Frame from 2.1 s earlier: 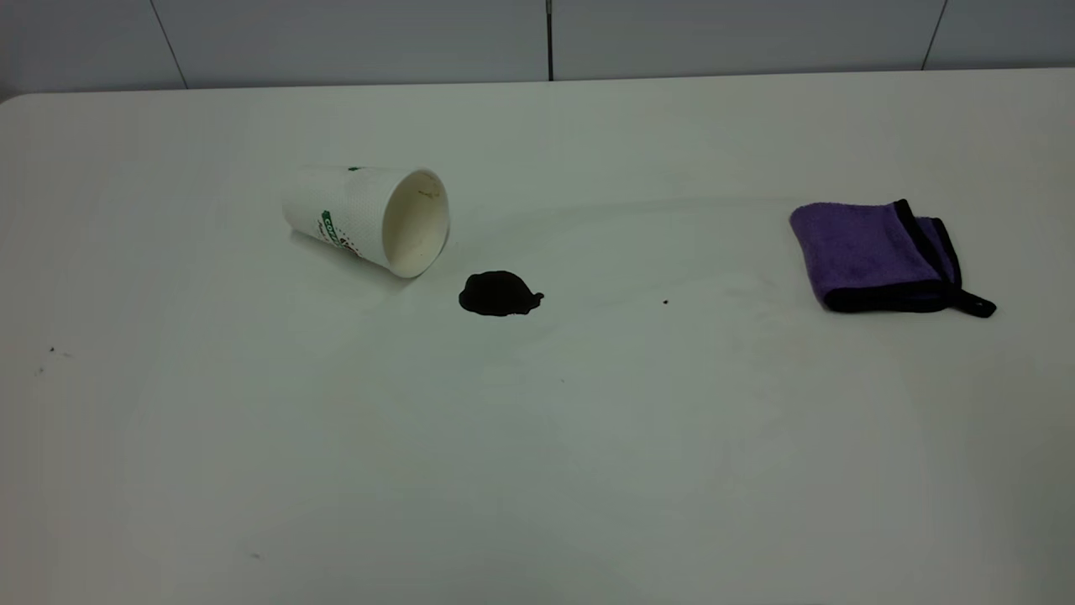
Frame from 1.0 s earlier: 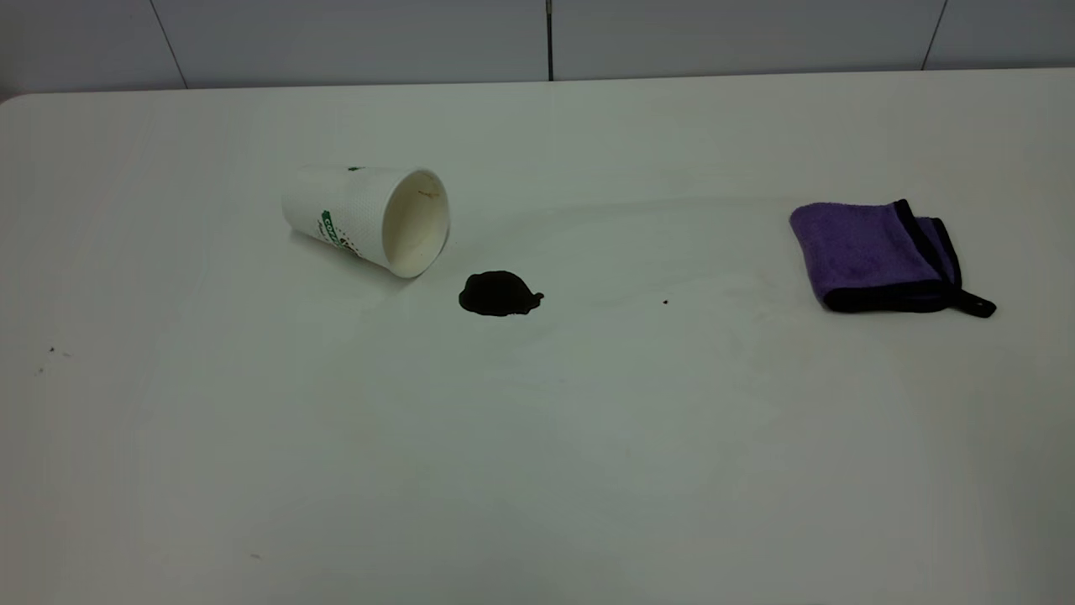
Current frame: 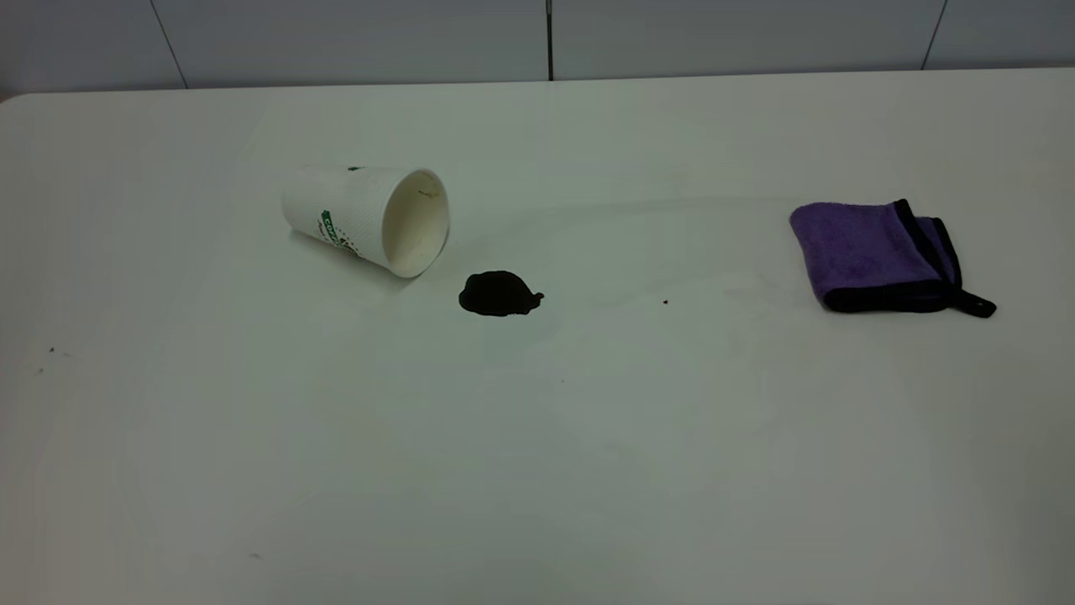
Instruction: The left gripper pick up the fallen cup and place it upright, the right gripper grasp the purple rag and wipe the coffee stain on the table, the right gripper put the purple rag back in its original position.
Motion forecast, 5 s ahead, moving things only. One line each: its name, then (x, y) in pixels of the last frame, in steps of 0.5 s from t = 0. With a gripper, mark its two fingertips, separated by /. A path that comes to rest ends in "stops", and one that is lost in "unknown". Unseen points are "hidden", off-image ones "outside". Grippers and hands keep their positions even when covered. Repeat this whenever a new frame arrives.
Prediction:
white paper coffee cup: (370, 218) (370, 218) (370, 218) (367, 218) (352, 192) (323, 72) (327, 129) (333, 173) (338, 188) stops
robot's left gripper: outside outside (224, 51)/(311, 125) (359, 144)/(416, 207) (327, 151)/(354, 188) outside (232, 29)/(234, 29) (280, 156)/(286, 155) (233, 37)/(301, 16) outside outside

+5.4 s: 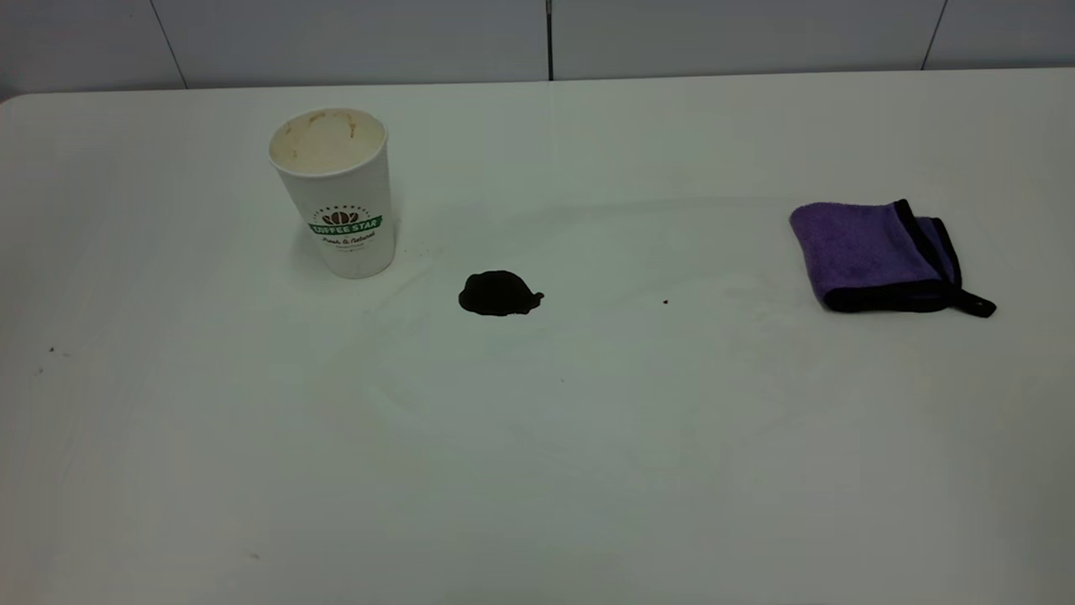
purple rag with black trim: (880, 259) (880, 259) (880, 259) (880, 259) (880, 259) (880, 259) (880, 259) (880, 259) (880, 259) (880, 259) (798, 251)
robot's right gripper: outside outside outside outside outside outside outside (1037, 130)/outside (845, 224)/(925, 211) (822, 243)/(887, 226) (797, 231)/(804, 229)

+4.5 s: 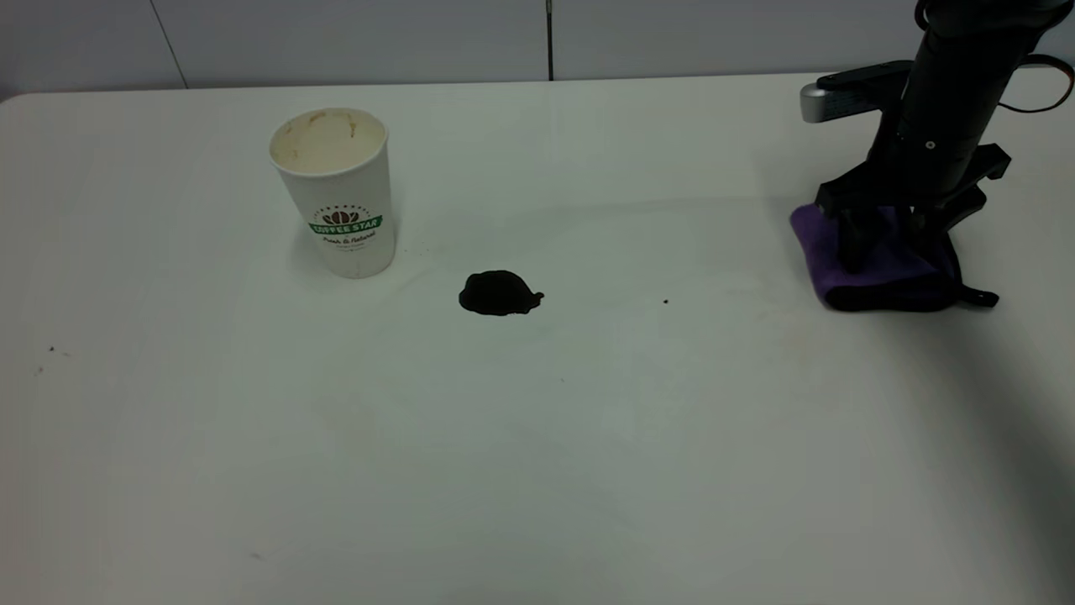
purple rag with black trim: (880, 259) (795, 250) (656, 251) (553, 273) (508, 285) (489, 282) (537, 267) (541, 274) (527, 269) (578, 250) (658, 240)
robot's right gripper: (823, 242)/(885, 226) (788, 229)/(795, 227) (573, 202)/(580, 199) (513, 241)/(519, 238) (465, 257)/(472, 256) (450, 264)/(457, 263) (487, 236)/(494, 236) (522, 260)/(529, 260) (443, 233)/(451, 232) (522, 260)/(530, 259) (489, 233)/(497, 231)

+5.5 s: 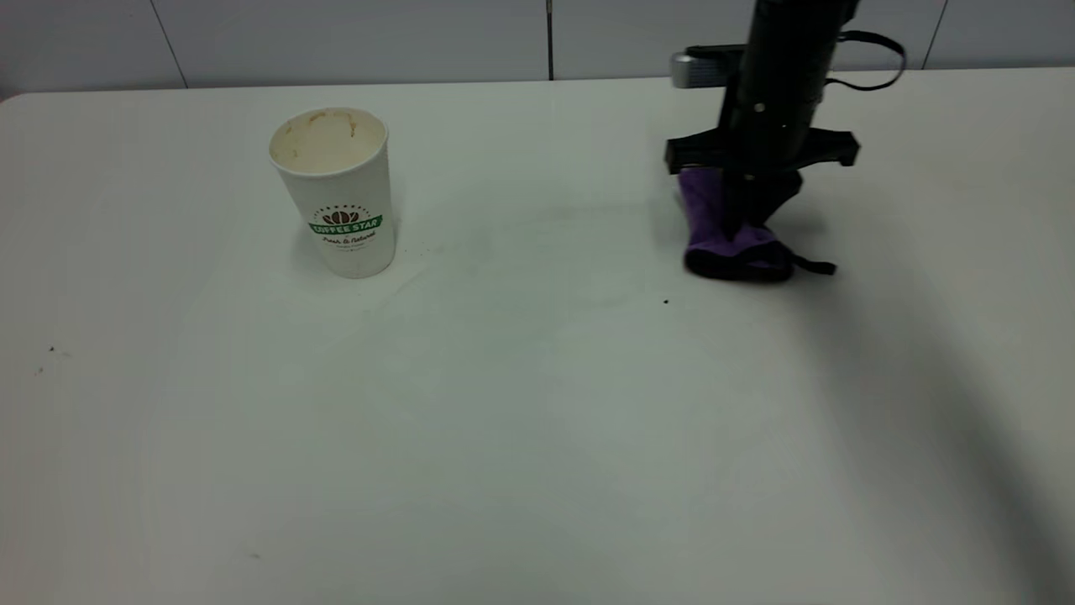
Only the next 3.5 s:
purple rag with black trim: (736, 230) (775, 231) (814, 232) (823, 232) stops
robot's right gripper: (698, 219)/(708, 218) (806, 175)/(879, 164) outside outside outside outside outside outside

